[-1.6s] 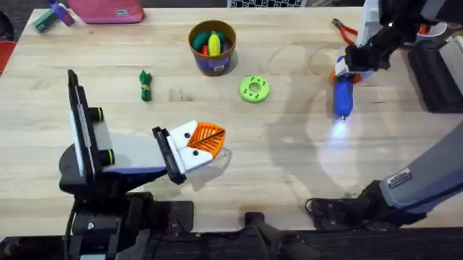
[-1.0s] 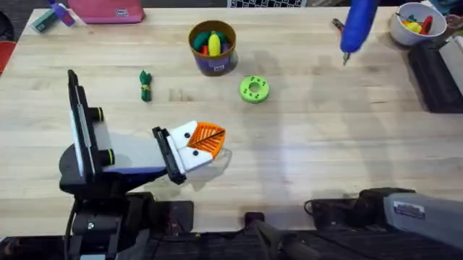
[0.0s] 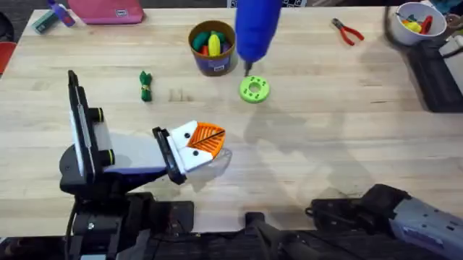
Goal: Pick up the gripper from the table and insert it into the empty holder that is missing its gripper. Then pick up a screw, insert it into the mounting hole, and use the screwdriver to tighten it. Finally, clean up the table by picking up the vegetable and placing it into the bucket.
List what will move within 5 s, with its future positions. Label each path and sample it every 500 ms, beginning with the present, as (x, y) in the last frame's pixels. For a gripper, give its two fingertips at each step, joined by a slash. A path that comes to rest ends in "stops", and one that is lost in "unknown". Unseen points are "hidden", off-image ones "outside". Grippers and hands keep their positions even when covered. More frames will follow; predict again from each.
blue electric screwdriver: (259, 7) (221, 22) (183, 37) (151, 50) (144, 54) (141, 61) (141, 68) (142, 70) (147, 69) (148, 72) (148, 75)
right gripper: outside outside outside (134, 63)/(133, 31) (127, 70)/(126, 36) (124, 79)/(122, 43) (126, 84)/(124, 50) (127, 86)/(124, 53) (132, 83)/(130, 51) (134, 88)/(131, 54) (136, 93)/(133, 57)

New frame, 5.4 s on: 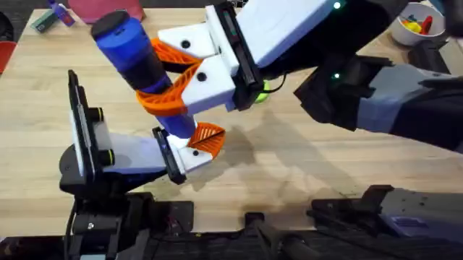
blue electric screwdriver: (149, 75) (149, 75) (147, 75) (146, 75) (160, 68) (194, 47) (229, 26) (260, 38) (289, 59) (313, 76) (313, 77)
left gripper: (224, 129)/(225, 132) (224, 129)/(225, 132) (224, 129)/(225, 132) (224, 129)/(225, 132) (224, 129)/(225, 132) (224, 129)/(225, 132) (224, 129)/(225, 132) (224, 129)/(225, 131) (223, 128)/(224, 131) (221, 124)/(225, 133) (213, 110)/(234, 149)
right gripper: (137, 93)/(133, 58) (136, 93)/(133, 57) (135, 92)/(132, 57) (134, 92)/(130, 58) (144, 79)/(143, 49) (171, 45)/(175, 27) (197, 12)/(208, 4) (231, 31)/(240, 22) (266, 62)/(273, 50) (294, 87)/(300, 70) (294, 84)/(302, 58)

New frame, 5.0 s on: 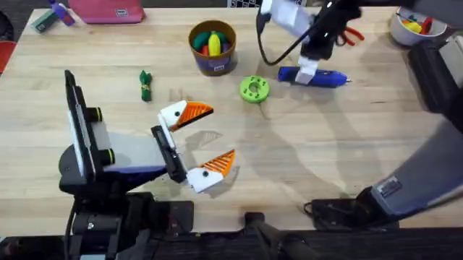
green toy vegetable bundle: (145, 86) (145, 86) (145, 86) (145, 86) (145, 86) (145, 86) (142, 86) (149, 60) (170, 26) (205, 34) (204, 37)
left gripper: (213, 110)/(234, 149) (205, 103)/(230, 137) (156, 78)/(200, 99) (128, 69)/(176, 74) (112, 69)/(152, 62) (124, 82)/(157, 79) (136, 89)/(153, 88) (149, 60)/(158, 60) (170, 22)/(180, 23) (203, 25)/(215, 28) (188, 23)/(212, 29)
right gripper: (294, 84)/(302, 58) (276, 45)/(288, 14) (291, 43)/(334, 20) (300, 90)/(347, 70) (300, 92)/(347, 73) (300, 95)/(346, 76) (300, 96)/(346, 77) (300, 96)/(346, 77) (300, 96)/(346, 77) (301, 96)/(346, 77) (302, 94)/(349, 76)

